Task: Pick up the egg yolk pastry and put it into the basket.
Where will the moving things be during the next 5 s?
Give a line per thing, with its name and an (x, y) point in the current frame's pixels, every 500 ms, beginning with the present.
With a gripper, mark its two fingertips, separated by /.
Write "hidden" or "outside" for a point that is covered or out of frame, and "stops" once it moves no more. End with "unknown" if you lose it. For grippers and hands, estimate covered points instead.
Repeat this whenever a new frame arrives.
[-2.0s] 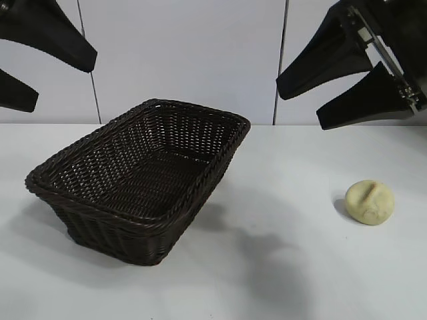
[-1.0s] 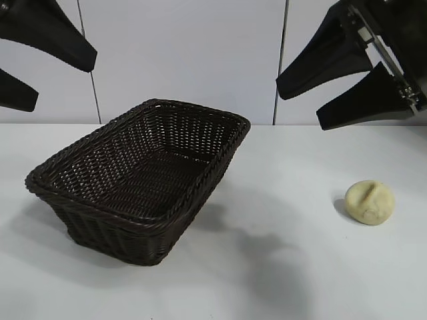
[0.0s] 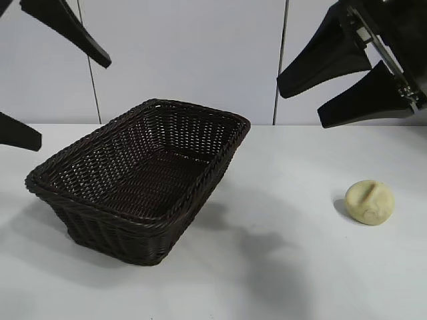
dark brown wicker basket: (139, 180) (139, 180) (139, 180) (139, 180) (142, 181) (144, 181) (133, 175) (139, 171) (168, 175) (186, 180) (170, 179)
left gripper: (108, 64)/(40, 142) (115, 104)/(36, 176) (101, 132)/(26, 202) (103, 174)/(37, 239) (99, 192)/(52, 233) (94, 206)/(66, 225) (67, 194)/(47, 209) (50, 182)/(38, 192) (81, 170)/(67, 175) (102, 163)/(87, 163) (90, 167)/(74, 168)
right gripper: (280, 88)/(320, 119) (280, 88)/(320, 119) (280, 89)/(320, 120) (280, 89)/(320, 121) (280, 89)/(320, 121) (280, 89)/(320, 121) (280, 91)/(320, 122) (280, 93)/(321, 123) (281, 94)/(321, 125) (281, 97)/(321, 127) (282, 99)/(322, 129)

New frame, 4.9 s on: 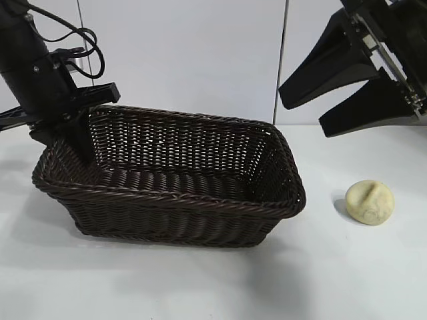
dark brown wicker basket: (169, 177) (173, 189) (176, 191) stops
left gripper: (89, 164)/(74, 165) (91, 183)/(75, 185) (108, 170)/(66, 176) outside outside outside outside outside outside outside outside

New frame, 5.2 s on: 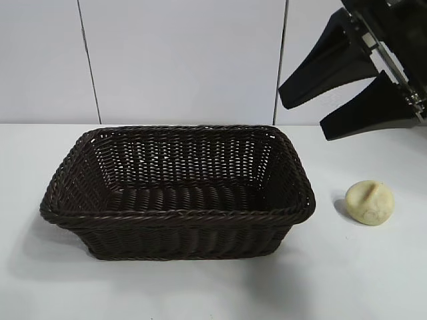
pale yellow egg yolk pastry: (369, 202) (369, 202) (369, 202) (369, 202) (369, 202) (373, 202) (384, 172) (376, 99) (293, 97) (197, 113) (181, 163)
right gripper: (282, 99)/(324, 131) (299, 104)/(345, 133) (332, 125)/(384, 139) (375, 163)/(425, 170) (362, 185)/(410, 198) (371, 198)/(396, 204) (384, 167)/(401, 165) (377, 94)/(395, 91) (294, 92)/(313, 87) (198, 109)/(217, 105) (182, 161)/(199, 158)

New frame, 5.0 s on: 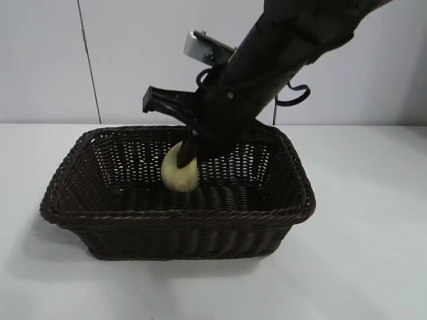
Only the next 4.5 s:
pale yellow egg yolk pastry: (180, 167) (182, 194) stops
right gripper: (181, 165)/(198, 162) (163, 175)/(204, 183) (157, 150)/(206, 155) (231, 136)/(280, 137) (331, 124)/(376, 124) (394, 122)/(426, 122) outside outside outside outside

